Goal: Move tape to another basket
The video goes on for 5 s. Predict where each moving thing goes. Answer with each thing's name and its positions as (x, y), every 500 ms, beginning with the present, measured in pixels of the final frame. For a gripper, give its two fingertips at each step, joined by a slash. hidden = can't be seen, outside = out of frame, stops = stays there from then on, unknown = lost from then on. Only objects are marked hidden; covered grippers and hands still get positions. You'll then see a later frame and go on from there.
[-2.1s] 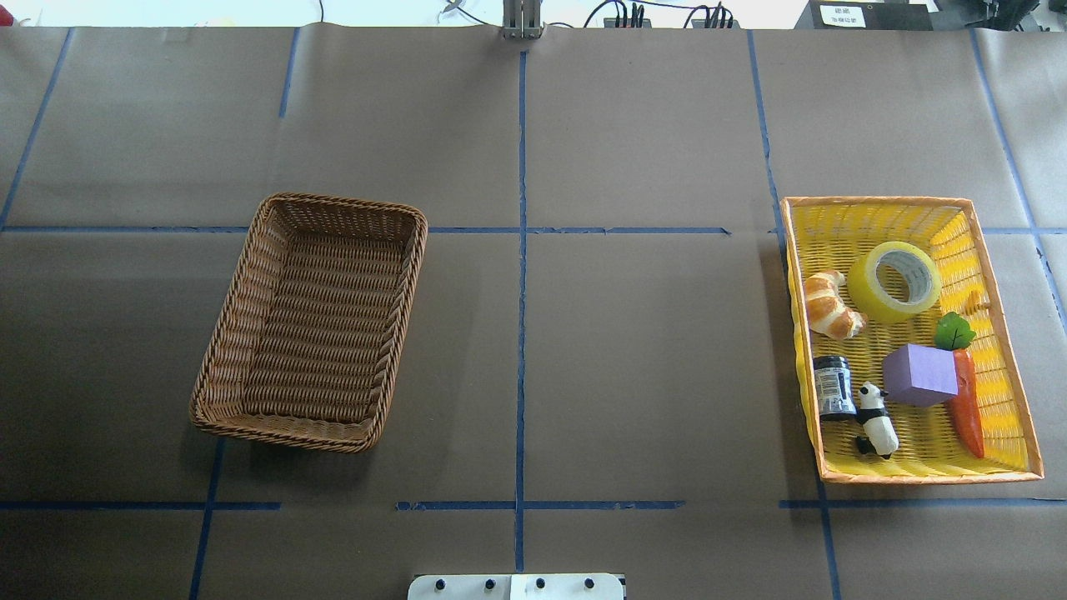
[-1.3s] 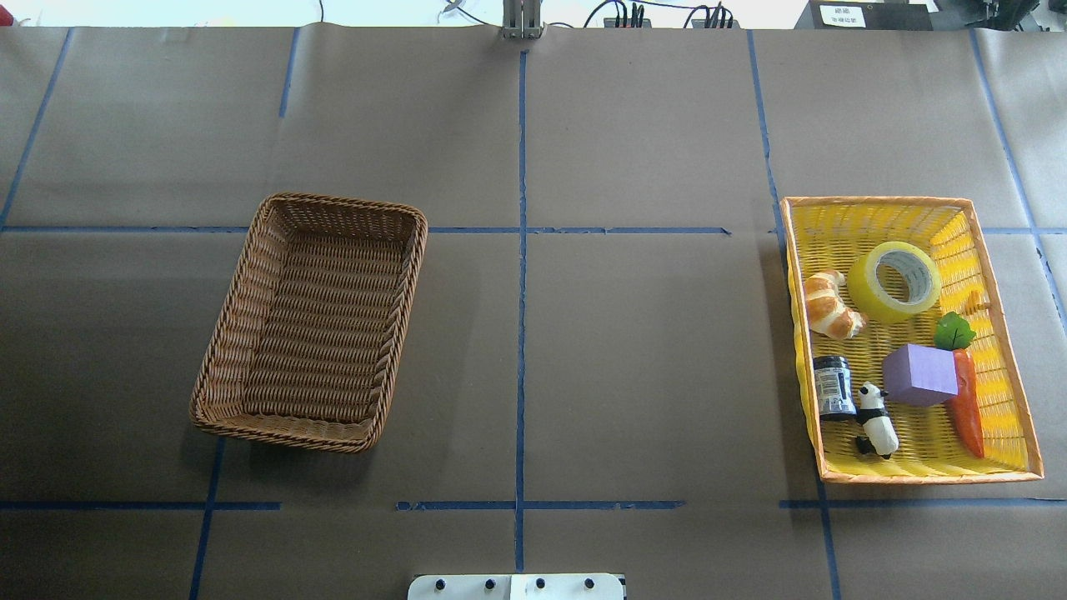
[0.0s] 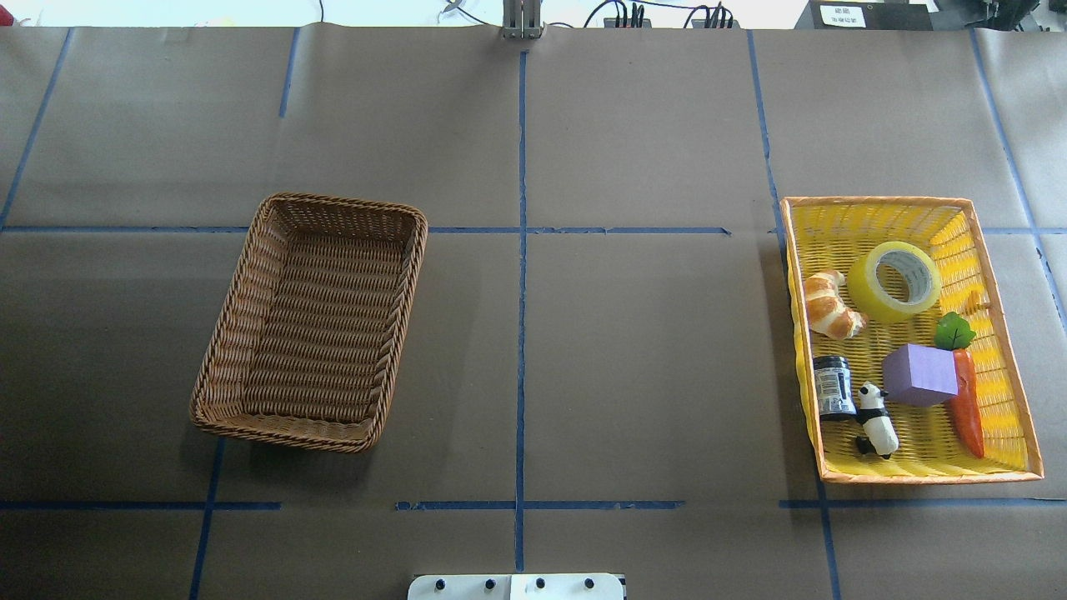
yellow tape roll: (894, 280) (894, 280) (894, 280) (894, 280) (894, 280) (894, 280) (892, 277) (889, 264) (888, 230) (808, 187) (720, 193)
robot's right gripper: outside outside (959, 234)/(1022, 229) (918, 246)/(978, 237) (894, 266)/(952, 257) (889, 277)/(946, 269) (898, 279)/(930, 274) (912, 265)/(924, 263) (909, 231)/(921, 229) (827, 194)/(839, 195) (737, 207)/(747, 212)

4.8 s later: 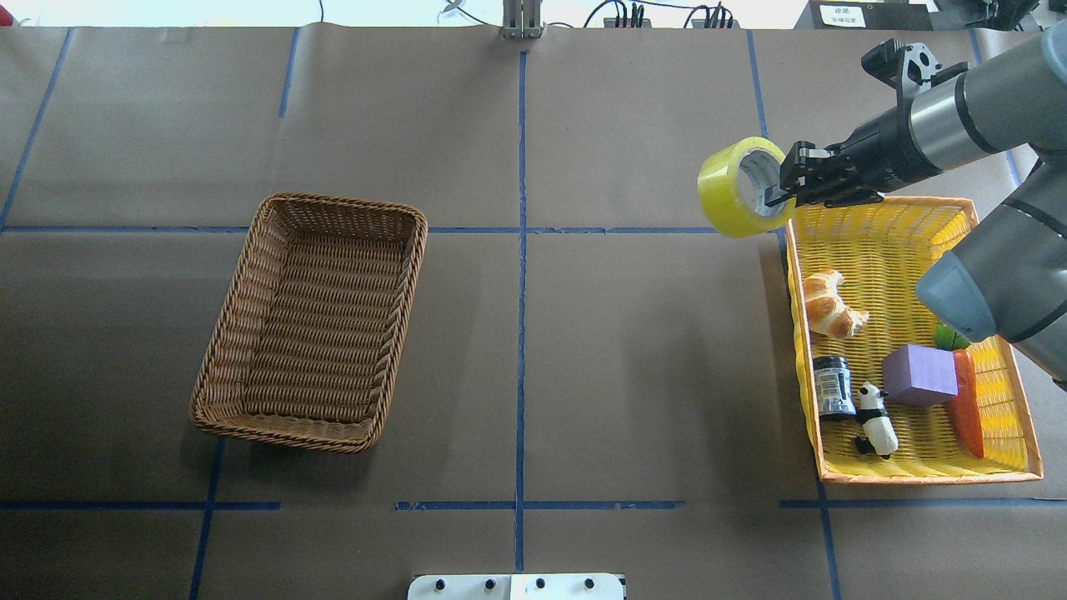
yellow tape roll: (745, 187) (672, 204) (617, 226) (568, 272) (520, 327) (508, 347) (496, 367) (485, 386) (481, 395) stops
robot's left gripper: outside (53, 233)/(95, 212) (166, 213)/(193, 163) (274, 239)/(285, 168) (351, 307)/(366, 230) (387, 331)/(388, 243) (422, 355)/(418, 265) (448, 375)/(444, 285) (467, 389)/(463, 297) (473, 388)/(469, 296) (477, 384)/(474, 300)
robot's right gripper: (765, 201)/(776, 205) (685, 223)/(694, 231) (627, 248)/(632, 257) (580, 290)/(582, 300) (526, 350)/(530, 359) (505, 381)/(510, 389) (502, 393)/(507, 401) (497, 406)/(503, 414) (495, 414)/(500, 422) (492, 422)/(497, 430) (490, 421)/(501, 438)

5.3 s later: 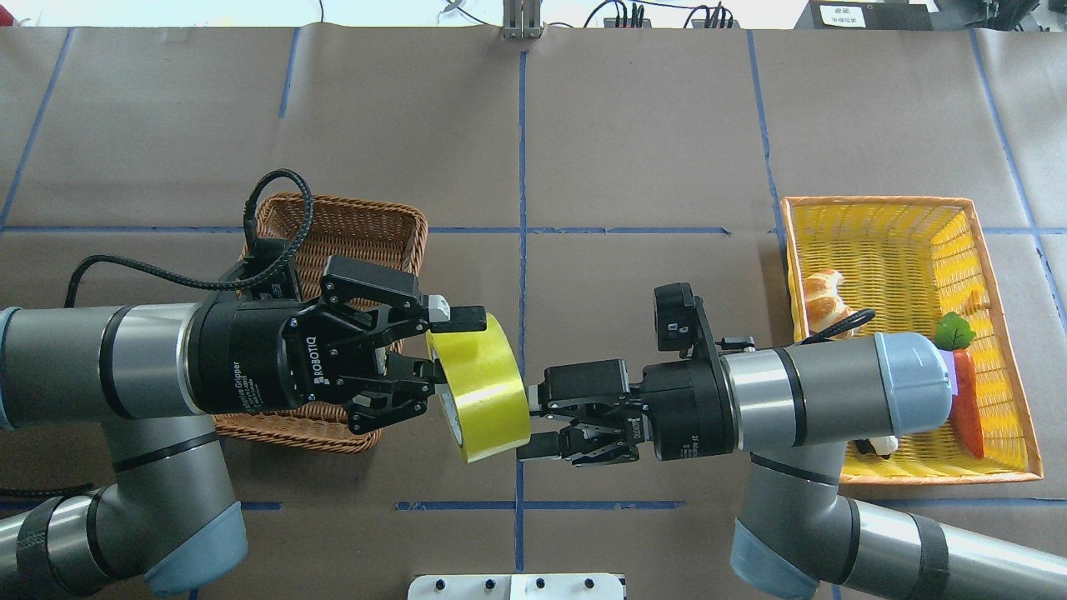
yellow tape roll: (480, 387) (483, 393) (460, 369) (411, 321) (369, 296) (348, 299) (317, 303) (318, 306) (303, 295) (314, 296) (325, 295)
robot's left gripper: (485, 372)/(484, 315) (489, 356)/(489, 335) (469, 332)/(468, 311) (399, 267)/(398, 247) (388, 270)/(393, 255) (374, 276)/(384, 265) (348, 287)/(360, 281) (352, 303)/(367, 301) (337, 300)/(351, 301) (336, 302)/(350, 303) (314, 298)/(368, 304)
robot's right gripper: (493, 411)/(515, 446) (496, 408)/(519, 447) (500, 404)/(522, 444) (545, 332)/(566, 375) (652, 182)/(688, 225) (716, 144)/(768, 174) (760, 172)/(824, 177) (826, 196)/(900, 180) (883, 190)/(960, 178) (908, 187)/(984, 178) (911, 186)/(987, 177)

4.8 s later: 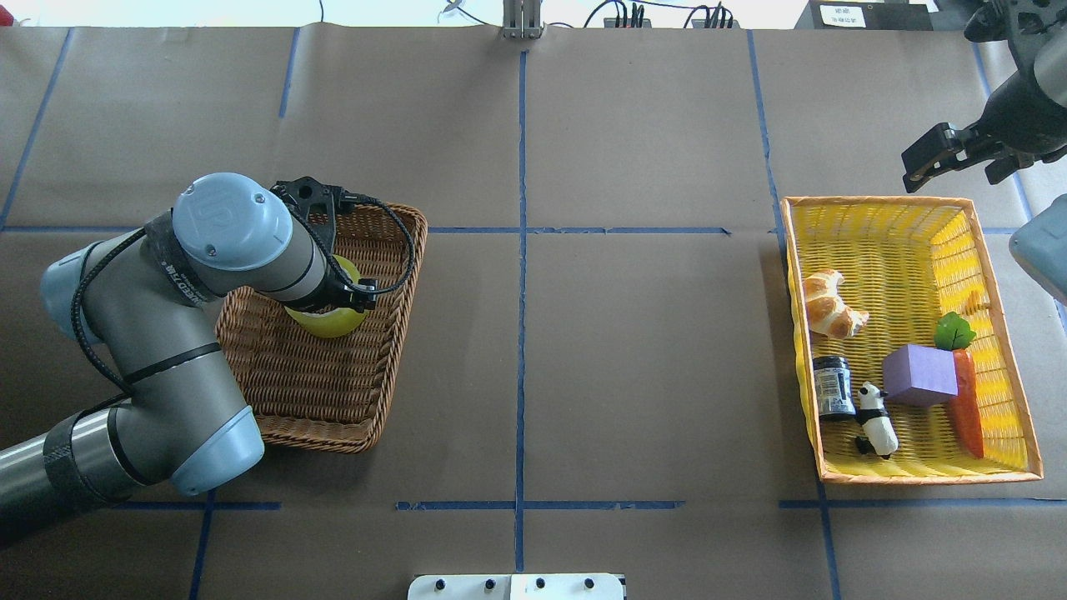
robot's left gripper: (323, 301)/(361, 304) (296, 279)/(362, 285) (200, 225)/(267, 234) (34, 197)/(98, 213) outside outside outside outside stops
robot's right gripper: (909, 187)/(985, 178) (929, 185)/(1005, 176) (1026, 209)/outside outside outside outside outside outside outside stops

